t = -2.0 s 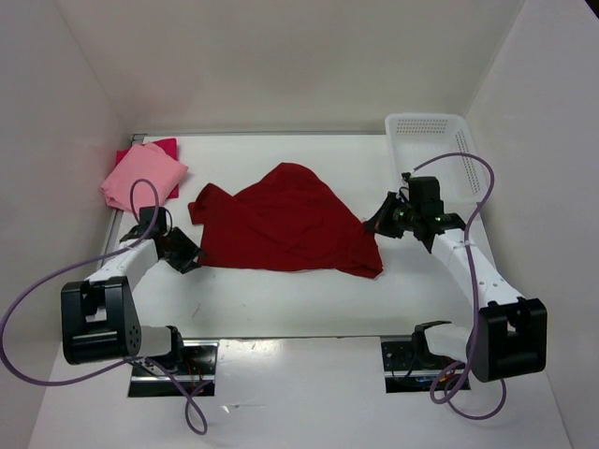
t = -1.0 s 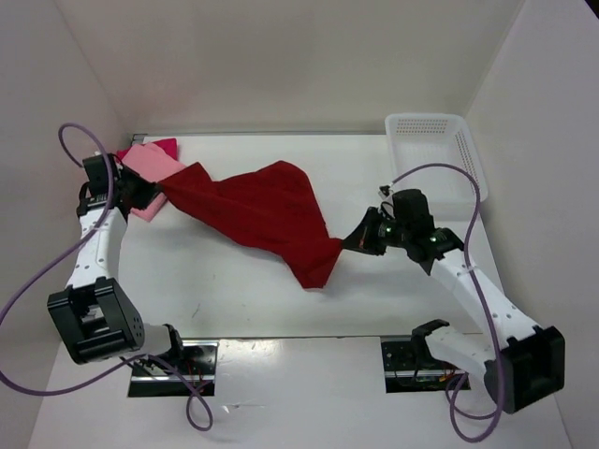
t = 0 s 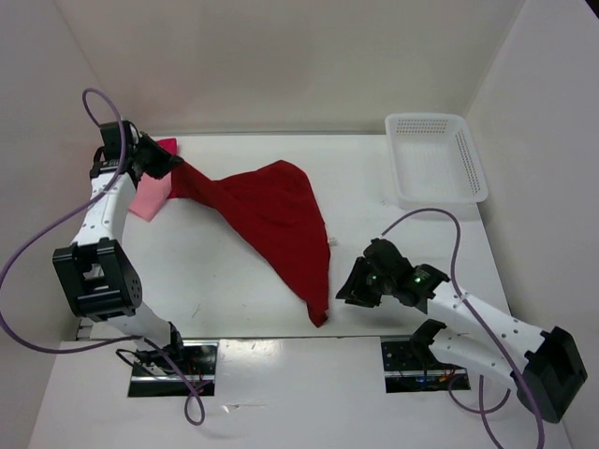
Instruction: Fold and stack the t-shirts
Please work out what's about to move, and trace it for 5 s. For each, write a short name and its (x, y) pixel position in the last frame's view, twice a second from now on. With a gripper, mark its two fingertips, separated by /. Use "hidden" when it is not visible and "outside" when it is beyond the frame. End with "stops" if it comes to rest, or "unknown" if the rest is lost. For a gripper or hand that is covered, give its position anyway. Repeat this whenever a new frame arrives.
dark red t-shirt: (271, 223) (270, 222) (270, 222) (270, 222) (278, 202) (292, 167) (263, 229) (286, 120) (285, 145) (286, 181) (287, 205)
robot's left gripper: (181, 160)/(181, 160) (185, 166)/(185, 166) (186, 176)/(186, 176) (185, 175)/(185, 175) (192, 180)/(192, 180) (116, 72)/(116, 72) (151, 109)/(151, 109) (156, 72)/(156, 72) (153, 96)/(153, 96) (188, 224)/(188, 224) (179, 241)/(179, 241)
robot's right gripper: (338, 296)/(345, 300) (316, 324)/(325, 325) (314, 322)/(323, 323) (307, 318)/(309, 318) (303, 246)/(303, 246) (429, 69)/(429, 69) (347, 109)/(347, 109) (391, 21)/(391, 21) (419, 78)/(419, 78) (381, 235)/(381, 235) (375, 262)/(375, 262)

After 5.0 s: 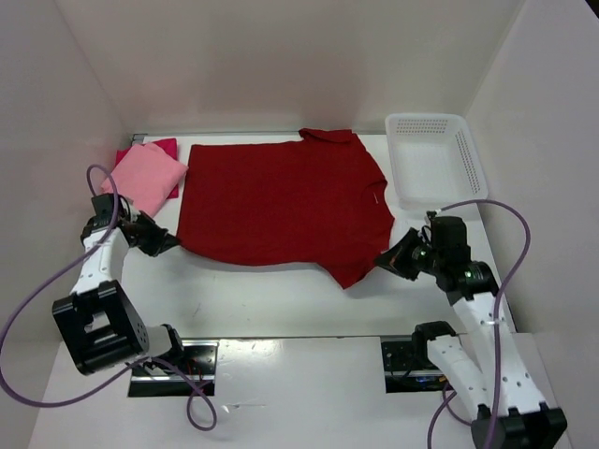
dark red t-shirt: (287, 205) (286, 194) (287, 186) (287, 186) (287, 186) (285, 188) (279, 192) (281, 204) (287, 218) stops
robot's left gripper: (179, 241)/(179, 241) (183, 206)/(183, 206) (190, 197)/(190, 197) (171, 196)/(177, 185) (181, 232)/(184, 227) (179, 230)/(179, 230) (172, 245)/(172, 245) (182, 243)/(182, 243) (174, 262)/(174, 262) (179, 245)/(183, 239) (230, 236)/(231, 235)
robot's right gripper: (374, 260)/(374, 260) (372, 209)/(372, 209) (376, 178)/(376, 178) (374, 162)/(379, 166) (374, 203)/(375, 203) (373, 227)/(382, 235) (375, 232)/(384, 241) (383, 234)/(383, 234) (392, 251)/(392, 251) (385, 248)/(385, 248) (356, 248)/(365, 256)

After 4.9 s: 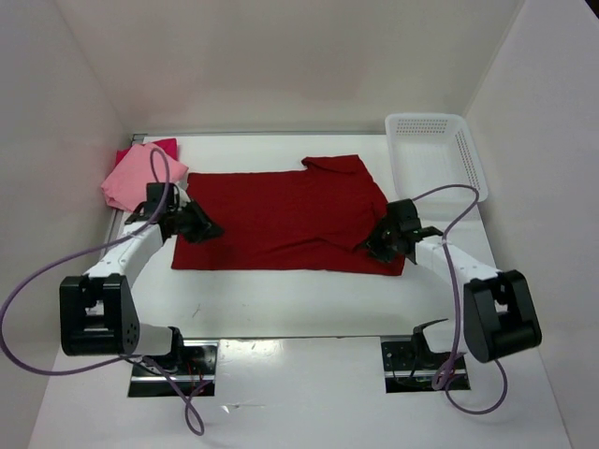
robot's left gripper: (221, 232)/(223, 231) (237, 241)/(238, 240) (241, 245)/(242, 244) (240, 245)/(242, 244) (245, 245)/(247, 244) (246, 247)/(248, 246) (247, 247)/(248, 246) (247, 248)/(248, 246) (244, 246)/(246, 244) (239, 238)/(241, 236) (242, 241)/(244, 239)
robot's right gripper: (360, 247)/(368, 253) (350, 246)/(356, 250) (345, 237)/(348, 239) (321, 202)/(328, 207) (328, 201)/(331, 203) (322, 215)/(332, 217) (326, 218)/(332, 219) (329, 213)/(329, 213) (323, 201)/(323, 201) (315, 195)/(324, 198) (329, 219)/(329, 219)

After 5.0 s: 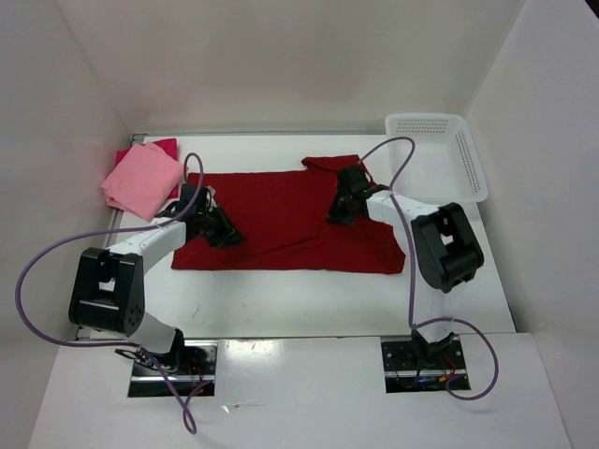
dark red t-shirt: (289, 221) (288, 219) (287, 219) (286, 235) (288, 248) stops
robot's left gripper: (242, 241)/(244, 239) (225, 254)/(226, 253) (233, 235)/(233, 235) (243, 265)/(243, 265) (233, 249)/(238, 245) (199, 194)/(204, 190) (183, 196)/(192, 190) (183, 195)/(194, 189) (193, 191)/(193, 191) (193, 194)/(193, 194) (198, 192)/(198, 192)
robot's right gripper: (329, 219)/(329, 219) (317, 214)/(321, 215) (323, 234)/(323, 234) (322, 260)/(322, 260) (325, 264)/(325, 264) (327, 231)/(327, 231) (327, 238)/(327, 238) (326, 238)/(326, 238) (324, 226)/(328, 227) (363, 198)/(368, 202) (362, 195)/(366, 199)

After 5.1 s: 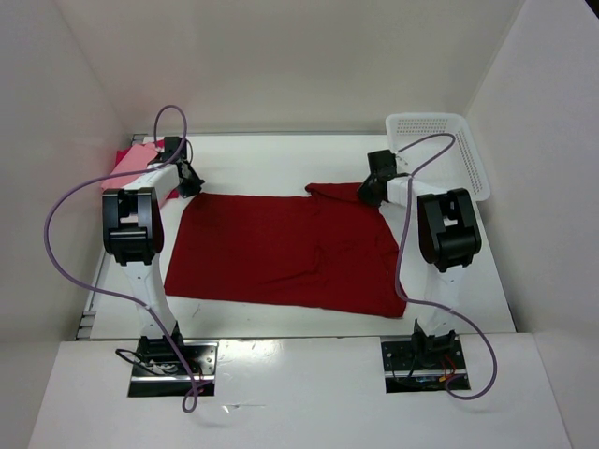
dark red t-shirt: (289, 251) (289, 251) (288, 252) (282, 257) (281, 265) stops
robot's left gripper: (198, 192)/(198, 192) (199, 192)/(199, 192) (199, 191)/(199, 191) (184, 203)/(184, 203) (172, 204)/(172, 204) (158, 231)/(167, 220) (223, 222)/(230, 218) (240, 230)/(247, 227) (242, 233)/(249, 229) (244, 231)/(251, 227) (242, 227)/(250, 222)
robot's right gripper: (360, 196)/(365, 200) (358, 196)/(358, 196) (364, 180)/(364, 180) (376, 227)/(376, 227) (375, 251)/(375, 251) (375, 271)/(376, 274) (364, 249)/(364, 249) (320, 292)/(324, 292) (320, 286)/(329, 285) (323, 268)/(323, 268) (321, 275)/(334, 277)

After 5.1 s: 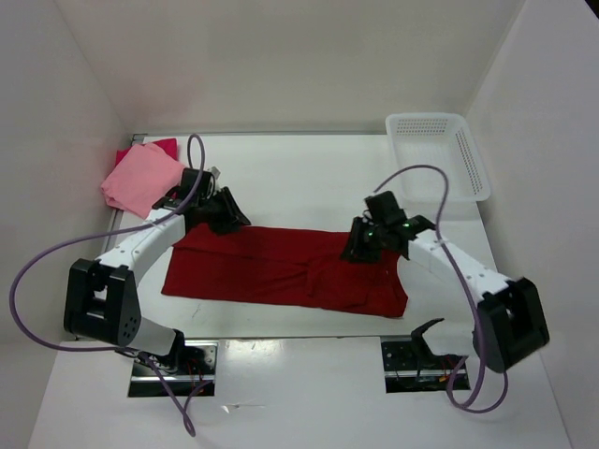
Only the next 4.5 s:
dark red t-shirt: (285, 268) (285, 268) (285, 268) (284, 268) (282, 268) (276, 263) (255, 242) (239, 221) stops
robot's left gripper: (242, 228)/(250, 223) (248, 234)/(255, 229) (235, 233)/(239, 228) (217, 230)/(220, 225) (219, 220)/(225, 212) (240, 212)/(241, 212) (238, 216)/(240, 214) (224, 217)/(230, 213) (221, 229)/(228, 224) (223, 238)/(230, 233)
robot's right gripper: (340, 259)/(346, 261) (386, 237)/(394, 245) (383, 233)/(391, 239) (391, 234)/(393, 235) (387, 216)/(398, 225) (347, 265)/(347, 265) (299, 209)/(299, 209) (283, 167)/(294, 171) (271, 207)/(274, 208) (268, 203)/(275, 203)

